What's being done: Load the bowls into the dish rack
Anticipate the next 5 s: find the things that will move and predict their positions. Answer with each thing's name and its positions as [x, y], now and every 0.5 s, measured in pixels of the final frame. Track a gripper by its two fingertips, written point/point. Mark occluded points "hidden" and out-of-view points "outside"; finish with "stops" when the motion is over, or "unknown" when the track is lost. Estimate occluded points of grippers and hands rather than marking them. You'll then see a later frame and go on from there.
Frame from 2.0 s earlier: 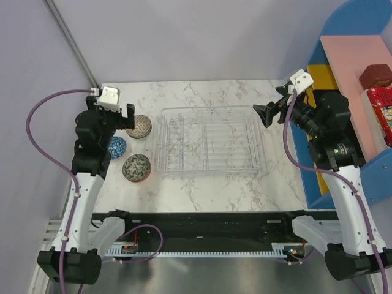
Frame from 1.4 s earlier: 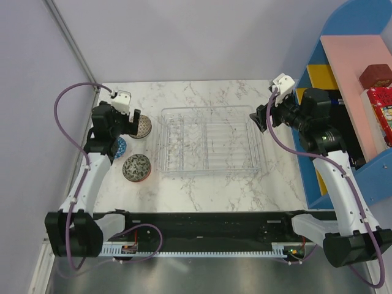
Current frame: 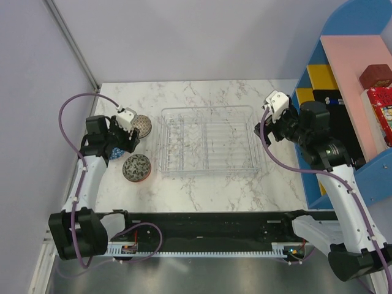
robot's left gripper: [126, 133]/[139, 140] [131, 156]/[140, 163] [130, 155]/[138, 161] [127, 147]/[136, 152] [129, 149]/[136, 154] [129, 152]/[136, 157] [132, 158]/[136, 161] [133, 155]/[133, 155] [131, 155]/[132, 156] [127, 155]/[132, 158] [128, 155]/[128, 155]
robot's right gripper: [255, 130]/[273, 112] [259, 137]/[278, 118] [257, 139]/[274, 120] [256, 138]/[273, 119] [256, 138]/[272, 120] [255, 139]/[271, 120] [255, 139]/[271, 120] [253, 140]/[269, 122] [252, 141]/[267, 123] stops

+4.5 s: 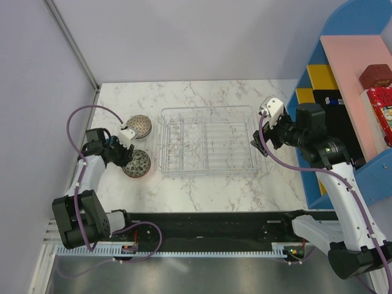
pink bowl with dark floral interior: [136, 164] [136, 164] [136, 160] [145, 149] [164, 135] [187, 132] [192, 130] [193, 131] [194, 131] stops
robot's left gripper: [127, 155]/[132, 158] [128, 155]/[128, 155] [128, 153]/[128, 153] [130, 141]/[130, 141] [163, 125]/[163, 125] [183, 120]/[183, 120] [190, 119]/[190, 119] [190, 120]/[190, 120] stops
robot's right gripper: [252, 142]/[267, 124] [251, 142]/[266, 124] [248, 142]/[263, 125] [238, 133]/[252, 118] [216, 119]/[224, 116] [211, 124]/[215, 125] [208, 129]/[210, 131] [207, 129]/[210, 130] [207, 127]/[209, 129] [206, 128]/[208, 129] [202, 131]/[204, 134]

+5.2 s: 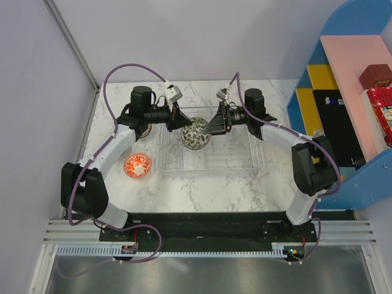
pink bowl with dark floral interior: [196, 134] [196, 134] [198, 138] [208, 125] [211, 123] [203, 129] hidden hidden hidden hidden [192, 129]
robot's left gripper: [192, 122]/[192, 122] [192, 123]/[192, 123] [187, 114]/[194, 129] [140, 117]/[152, 126] [132, 132]/[145, 139] [132, 134]/[146, 141] stops
robot's right gripper: [203, 132]/[204, 135] [203, 133]/[204, 135] [203, 137]/[206, 139] [209, 125]/[219, 119] [211, 127]/[220, 113] [202, 133]/[208, 118] [194, 133]/[199, 118] [192, 137]/[195, 121] [192, 138]/[194, 122] [190, 141]/[192, 121] [192, 123]/[199, 102]

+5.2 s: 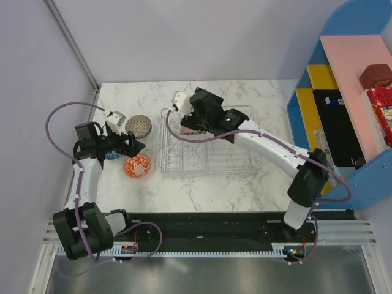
orange and white patterned bowl: [137, 165] [137, 165] [137, 165] [137, 165] [137, 165] [137, 163] [136, 157] [140, 147] [155, 143] [169, 141] [183, 138]
robot's left gripper: [130, 137]/[144, 145] [128, 146]/[141, 156] [131, 150]/[142, 162] [131, 150]/[142, 161] [132, 153]/[140, 162] [137, 161]/[137, 161] [137, 161]/[137, 161] [140, 134]/[140, 134] [173, 128]/[173, 128] [182, 124]/[182, 124] [185, 125]/[185, 125]
robot's right gripper: [201, 119]/[211, 98] [237, 135]/[250, 115] [236, 143]/[249, 123] [235, 146]/[248, 126] [235, 146]/[248, 126] [234, 148]/[246, 128] [230, 148]/[242, 129] [208, 135]/[220, 119] [191, 137]/[196, 132] stops

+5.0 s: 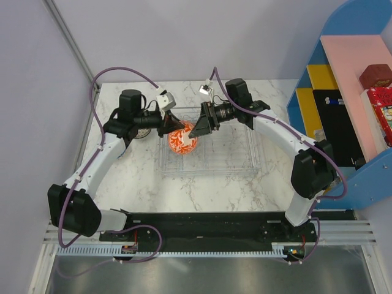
orange and white patterned bowl: [183, 138] [184, 140] [186, 142] [191, 142] [202, 133] [199, 139] [197, 140] hidden hidden hidden hidden
robot's left gripper: [184, 125]/[184, 125] [185, 126]/[185, 126] [184, 124]/[186, 127] [172, 115]/[180, 132] [135, 129]/[148, 138] [123, 136]/[138, 143] stops
robot's right gripper: [189, 136]/[194, 133] [190, 137]/[192, 136] [190, 137]/[193, 136] [193, 138]/[197, 136] [201, 131]/[210, 123] [197, 144]/[204, 130] [197, 145]/[203, 129] [195, 152]/[200, 136] [190, 156]/[192, 140] [188, 158]/[189, 142] [189, 159]/[191, 138]

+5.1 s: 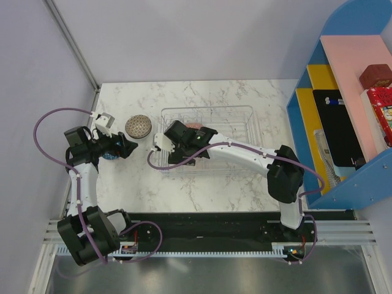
robot's left gripper: [122, 137]/[137, 144] [122, 137]/[137, 144] [122, 137]/[137, 144] [122, 137]/[136, 143] [121, 137]/[136, 143] [118, 138]/[134, 143] [111, 127]/[127, 130] [122, 119]/[134, 121] [126, 118]/[133, 119] [133, 119]/[134, 119] [134, 117]/[134, 117]
robot's right gripper: [189, 157]/[191, 136] [190, 157]/[193, 141] [191, 157]/[194, 142] [191, 158]/[195, 141] [194, 152]/[200, 131] [207, 136]/[217, 113] [231, 137]/[245, 117] stops

